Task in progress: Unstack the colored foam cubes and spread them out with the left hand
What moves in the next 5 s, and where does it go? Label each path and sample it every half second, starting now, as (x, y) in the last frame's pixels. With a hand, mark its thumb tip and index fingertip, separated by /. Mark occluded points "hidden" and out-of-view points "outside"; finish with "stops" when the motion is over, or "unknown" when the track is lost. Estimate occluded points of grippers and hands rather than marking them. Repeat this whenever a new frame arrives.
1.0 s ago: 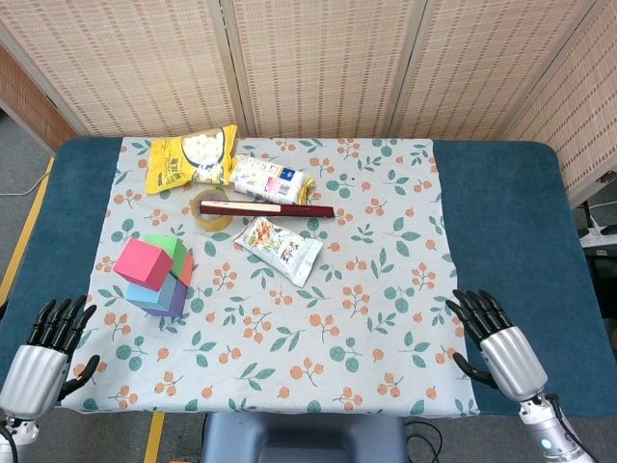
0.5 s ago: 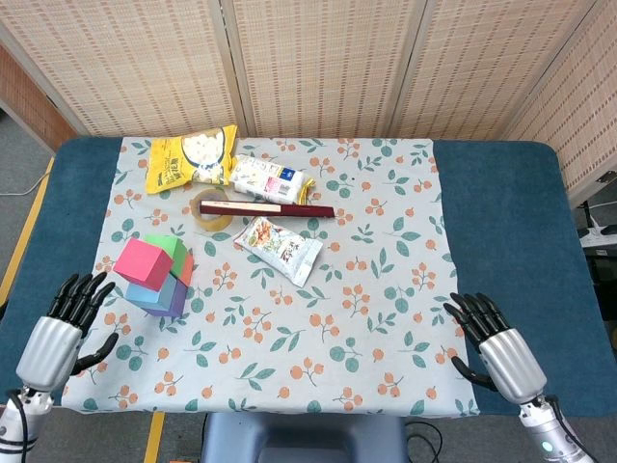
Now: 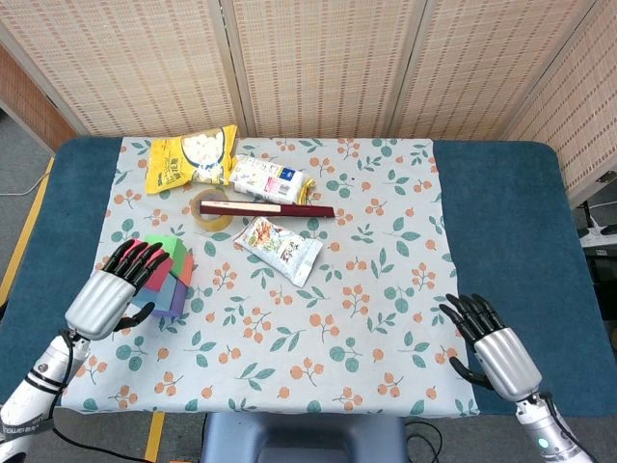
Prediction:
pink foam cube: (143, 263) (143, 263) (145, 264) (162, 264) (237, 292) (281, 323) (288, 326) stops
light blue foam cube: (151, 288) (151, 288) (151, 288) (151, 288) (151, 288) (151, 288) (151, 288) (151, 288) (151, 288) (206, 295) (219, 303)
purple foam cube: (166, 299) (166, 299) (166, 299) (166, 299) (166, 299) (166, 299) (166, 299) (166, 299) (166, 299) (181, 297) (190, 297)
left robot hand: (152, 304)/(168, 254) (150, 295)/(171, 247) (150, 288)/(167, 246) (163, 283)/(180, 244) (235, 310)/(257, 276) (278, 341)/(307, 308) (273, 343)/(306, 306) (155, 287)/(156, 231) (120, 322)/(120, 276) (177, 327)/(186, 276) (211, 331)/(231, 285)

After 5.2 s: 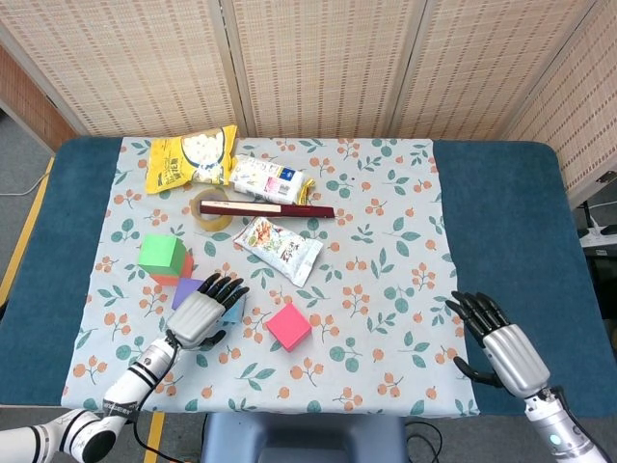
light blue foam cube: (225, 306) (225, 304) (232, 307) (224, 333) (204, 357) stops
green foam cube: (162, 255) (162, 255) (161, 256) (161, 256) (161, 256) (161, 256) (161, 256) (163, 257) (175, 251) (222, 260) (230, 264)
left robot hand: (225, 333)/(249, 288) (225, 324)/(245, 283) (230, 324)/(248, 286) (219, 351)/(240, 311) (191, 379)/(215, 335) (163, 336)/(178, 287) (151, 290)/(162, 239) (166, 283)/(183, 235) (185, 269)/(192, 241) (230, 277)/(238, 254) (241, 279)/(258, 241)
right robot hand: (455, 359)/(446, 302) (456, 359)/(446, 303) (455, 360)/(445, 304) (453, 363)/(442, 307) (450, 367)/(438, 311) (450, 366)/(437, 311) (449, 367)/(437, 311) (451, 364)/(438, 309) (451, 363)/(439, 308) (453, 360)/(442, 305) (453, 358)/(443, 302)

